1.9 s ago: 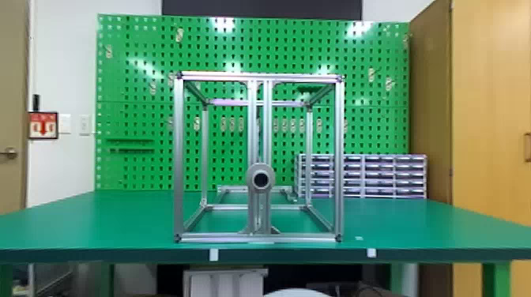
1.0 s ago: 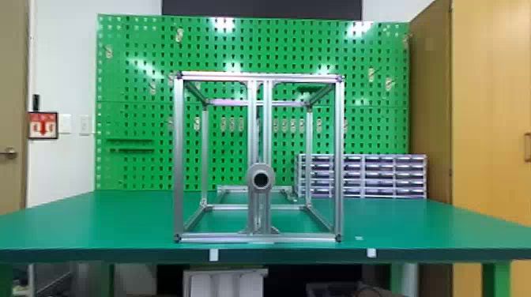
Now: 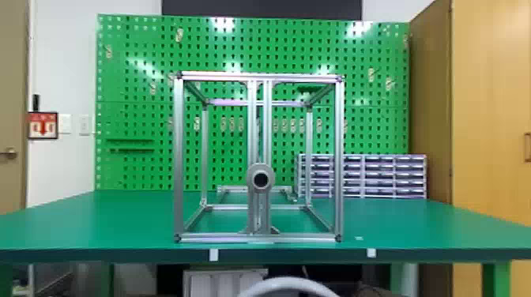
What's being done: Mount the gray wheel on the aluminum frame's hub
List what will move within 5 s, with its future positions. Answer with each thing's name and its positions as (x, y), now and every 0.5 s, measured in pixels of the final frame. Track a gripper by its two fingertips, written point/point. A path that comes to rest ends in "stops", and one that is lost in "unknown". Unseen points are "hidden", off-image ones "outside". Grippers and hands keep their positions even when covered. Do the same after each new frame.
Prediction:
gray five-spoke wheel: (286, 295) (270, 293) (251, 277) (247, 251) (243, 224) (240, 201) (241, 191) (246, 188) (251, 187) (254, 188) (255, 190)
robot's left gripper: outside outside outside outside outside outside outside outside outside outside (159, 282)/(213, 275)
robot's right gripper: outside outside (320, 269)/(325, 270) (300, 234)/(306, 234) (309, 207)/(315, 207) (313, 198)/(318, 199) (313, 192)/(319, 192) (317, 192)/(323, 193) (320, 193)/(326, 193) stops

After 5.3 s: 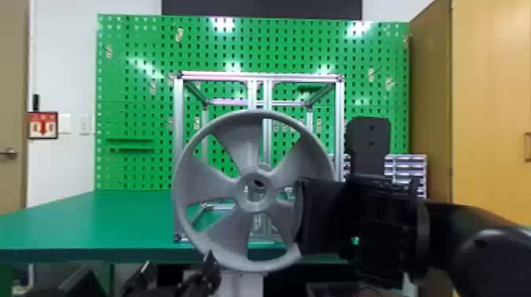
robot's left gripper: (163, 256)/(216, 247) (145, 233)/(196, 220) (149, 229)/(194, 213) (156, 228)/(197, 212) (167, 219)/(195, 208) (174, 216)/(191, 209) (177, 212)/(190, 207) (180, 201)/(193, 196) (182, 197)/(195, 192) (187, 189)/(200, 184) (187, 185)/(200, 180)

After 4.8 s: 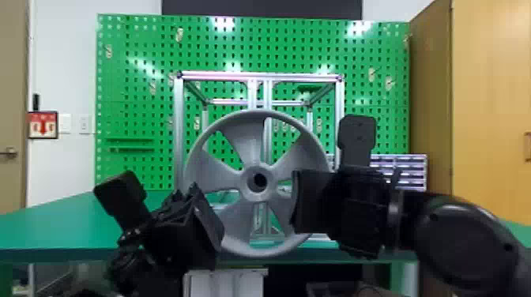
robot's left gripper: (186, 187)/(199, 183) (186, 183)/(200, 178) (185, 183)/(198, 179) (187, 178)/(200, 173) (186, 176)/(199, 172) (186, 176)/(199, 172) (187, 175)/(200, 172) (190, 176)/(203, 172) (187, 174)/(200, 170) (184, 174)/(197, 171) (181, 175)/(194, 172)

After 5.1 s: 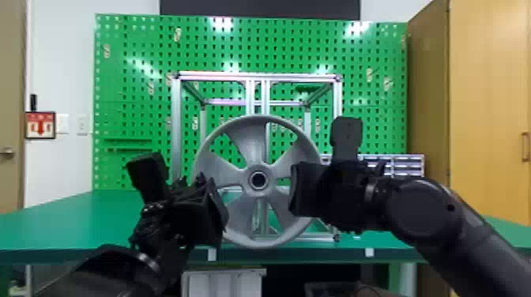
robot's left gripper: (180, 175)/(194, 173) (183, 177)/(196, 175) (184, 178)/(197, 175) (177, 181)/(202, 176) (161, 190)/(204, 180) (161, 191)/(207, 181) (167, 188)/(213, 179) (160, 195)/(207, 185) (140, 216)/(190, 206) (128, 234)/(178, 228) (103, 295)/(155, 293)
robot's right gripper: (322, 190)/(326, 190) (322, 192)/(327, 193) (322, 193)/(327, 193) (320, 194)/(331, 195) (305, 191)/(342, 194) (301, 189)/(347, 194) (302, 190)/(348, 195) (316, 186)/(364, 193) (341, 203)/(391, 217) (365, 237)/(418, 257) outside

